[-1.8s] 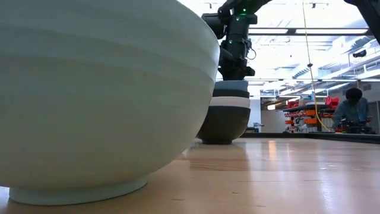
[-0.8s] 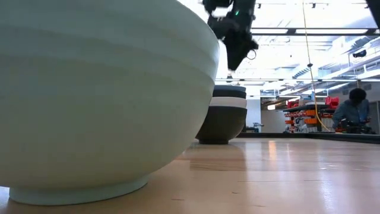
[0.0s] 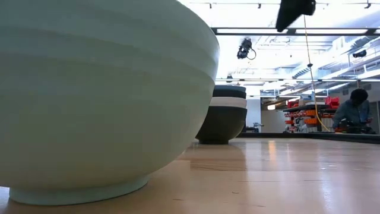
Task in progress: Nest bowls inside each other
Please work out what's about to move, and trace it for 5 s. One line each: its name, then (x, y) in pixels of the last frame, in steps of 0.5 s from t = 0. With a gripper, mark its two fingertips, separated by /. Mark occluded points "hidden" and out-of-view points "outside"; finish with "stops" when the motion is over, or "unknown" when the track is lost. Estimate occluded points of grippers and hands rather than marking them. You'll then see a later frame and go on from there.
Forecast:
white bowl: hidden hidden hidden hidden hidden hidden (183, 34) (204, 41) (208, 65) (213, 90) (214, 88)
robot's left gripper: (138, 100)/(139, 97) (136, 108)/(138, 105) (131, 118)/(133, 116) (132, 122)/(133, 121) (132, 122)/(132, 121) (148, 88)/(148, 88) (174, 41)/(174, 40) (197, 60)/(198, 60) (198, 79)/(199, 78) (202, 93)/(202, 93) (202, 93)/(203, 92)
robot's right gripper: (279, 29)/(280, 32) (284, 39)/(285, 41) (284, 38)/(285, 41) (283, 38)/(284, 41) (281, 38)/(283, 41) (281, 38)/(282, 41) (281, 39)/(282, 41) (280, 38)/(281, 40) (296, 29)/(296, 29) (302, 24)/(302, 25) (301, 24)/(301, 25)

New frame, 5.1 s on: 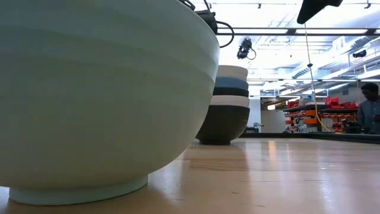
white bowl: (214, 87) (217, 95) stops
robot's left gripper: (202, 91)/(203, 90) (203, 90)/(205, 87) (201, 90)/(205, 86) (194, 82)/(198, 78) (171, 67)/(174, 62) (144, 44)/(143, 40) (110, 13)/(106, 9) (124, 3)/(123, 2) (116, 31)/(116, 30) (101, 54)/(99, 47) (94, 82)/(90, 72)
robot's right gripper: (301, 24)/(301, 25) (301, 24)/(301, 25) (301, 24)/(301, 25) (301, 24)/(301, 25) (303, 23)/(303, 24) (318, 11)/(317, 12) outside outside outside outside outside

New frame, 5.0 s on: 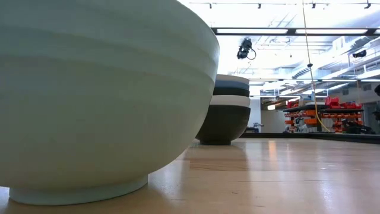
pale green bowl: (65, 89) (65, 89) (61, 92) (61, 97) (65, 102) (67, 105) (82, 79) (144, 26) (191, 12) (201, 25) (202, 46)
robot's left gripper: (94, 82)/(90, 72) (105, 79)/(101, 63) (101, 101)/(97, 89) (103, 114)/(100, 106) (109, 118)/(109, 118) (113, 121)/(112, 120) (112, 109)/(111, 108) (152, 53)/(152, 52) (189, 21)/(189, 21) (195, 48)/(196, 47) (195, 70)/(195, 69)

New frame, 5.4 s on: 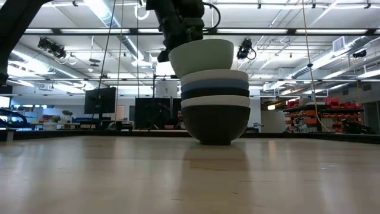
pale green bowl: (202, 62) (204, 68) (205, 73) (204, 80) (207, 81) stops
white bowl: (214, 91) (211, 91) (209, 91) (205, 89) (208, 87) stops
blue bowl: (215, 99) (212, 99) (210, 99) (205, 98) (208, 97) stops
black bowl: (215, 108) (212, 108) (210, 108) (205, 107) (208, 106) stops
white bowl: (216, 115) (213, 115) (210, 115) (206, 115) (209, 114) stops
black bowl: (216, 125) (213, 125) (210, 125) (206, 125) (209, 124) stops
robot's left gripper: (190, 74)/(190, 73) (196, 84)/(196, 84) (194, 84)/(194, 84) (192, 88)/(192, 88) (193, 86)/(195, 83) (192, 84)/(196, 80) (191, 70)/(196, 63) (188, 73)/(192, 69) (192, 68)/(192, 67) (193, 67)/(193, 67) (188, 79)/(188, 79)

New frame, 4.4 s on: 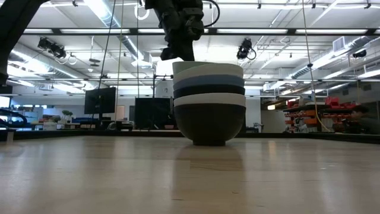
robot's left gripper: (193, 67)/(193, 66) (188, 79)/(188, 79) (196, 65)/(196, 65) (197, 64)/(197, 64) (195, 78)/(195, 78) (193, 77)/(193, 76) (198, 38)/(198, 38) (200, 32)/(200, 31) (188, 64)/(188, 63) (180, 48)/(180, 47) (184, 17)/(184, 17)
robot's right gripper: outside outside outside outside outside outside outside (290, 15)/(290, 15) (242, 47)/(242, 47) (232, 53)/(232, 53) (246, 8)/(246, 9)

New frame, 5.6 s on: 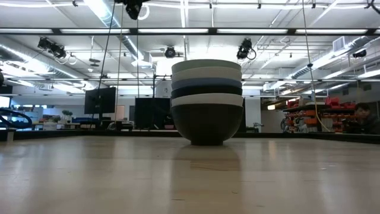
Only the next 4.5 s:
robot's left gripper: outside outside outside outside outside outside outside outside (91, 1)/outside (91, 4)/(90, 4)

